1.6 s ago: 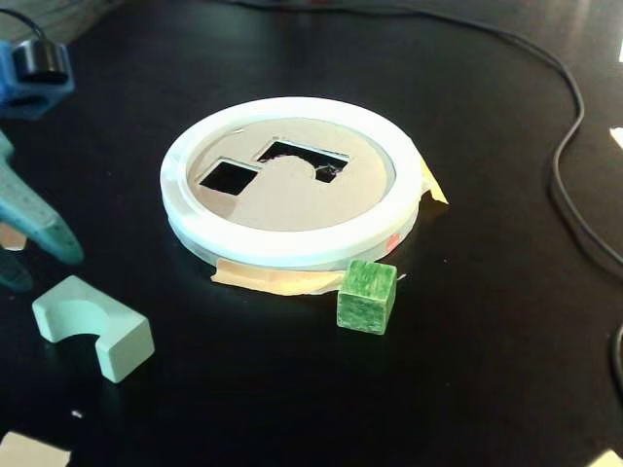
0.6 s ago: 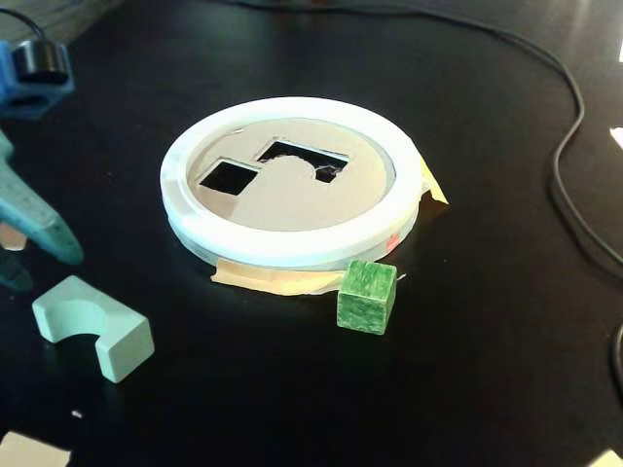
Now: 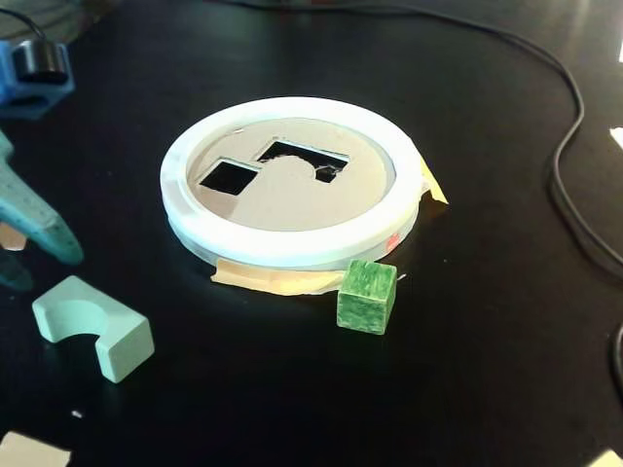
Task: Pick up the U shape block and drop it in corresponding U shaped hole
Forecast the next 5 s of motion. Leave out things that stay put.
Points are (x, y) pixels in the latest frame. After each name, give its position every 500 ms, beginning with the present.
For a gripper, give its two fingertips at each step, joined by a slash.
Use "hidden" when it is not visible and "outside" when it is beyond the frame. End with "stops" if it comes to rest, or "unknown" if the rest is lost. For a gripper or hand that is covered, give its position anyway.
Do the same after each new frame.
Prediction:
gripper: (32, 315)/outside (32, 315)/outside (32, 315)/outside (32, 315)/outside (41, 322)/outside (86, 279)/(59, 288) (39, 261)/(65, 225) (42, 215)/(75, 170) (25, 254)/(61, 211) (77, 278)/(108, 234) (77, 292)/(109, 248)

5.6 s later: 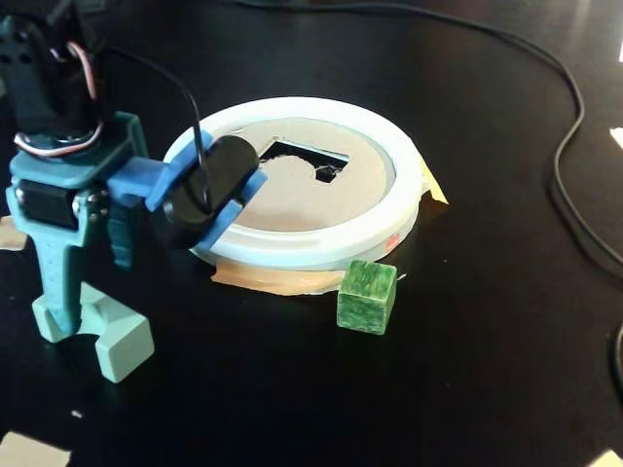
mint green U-shaped block: (94, 327) (97, 319) (95, 305) (103, 289) (117, 214) (184, 134) (265, 103) (278, 116) (292, 129) (307, 140) (306, 140)
gripper: (76, 293)/(109, 250) (60, 302)/(70, 288) (57, 302)/(66, 292) (57, 305)/(57, 305) (97, 254)/(97, 254) (147, 149)/(147, 149) (244, 128)/(244, 128) (263, 146)/(263, 146) (265, 154)/(265, 154) (290, 158)/(290, 158) (292, 165)/(294, 149)

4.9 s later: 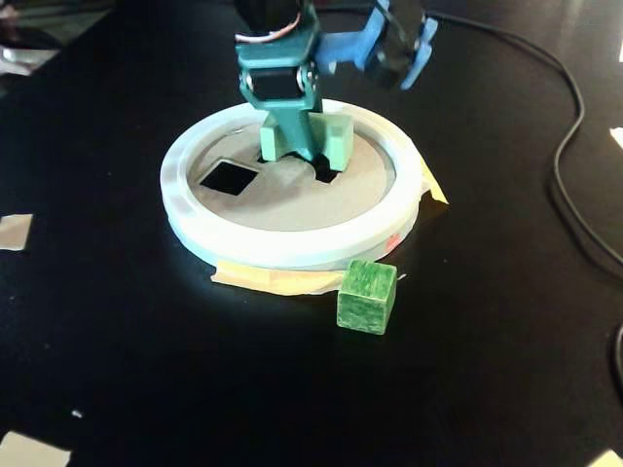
gripper: (290, 162)/(291, 156) (259, 172)/(264, 147) (254, 172)/(260, 147) (254, 172)/(261, 147) (221, 161)/(233, 141) (223, 127)/(232, 109) (205, 90)/(215, 72) (224, 139)/(236, 118) (211, 157)/(221, 138) (202, 164)/(212, 145) (200, 158)/(208, 140)

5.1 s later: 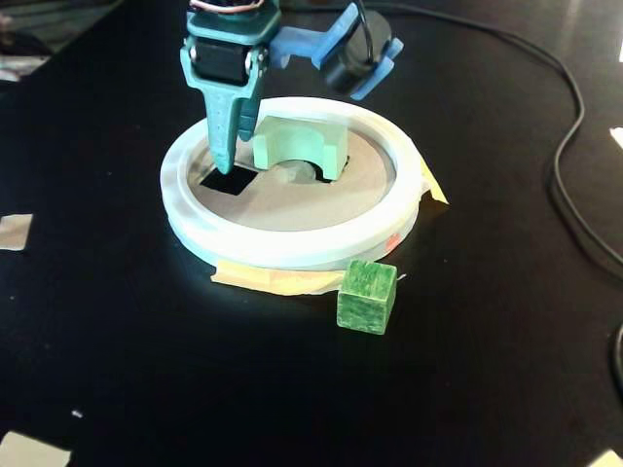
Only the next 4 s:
gripper: (200, 158)/(208, 140) (199, 156)/(207, 138) (203, 164)/(212, 145) (204, 168)/(214, 149) (200, 176)/(210, 157) (213, 173)/(220, 154) (217, 171)/(224, 153) (247, 180)/(231, 157) (229, 124)/(186, 123)

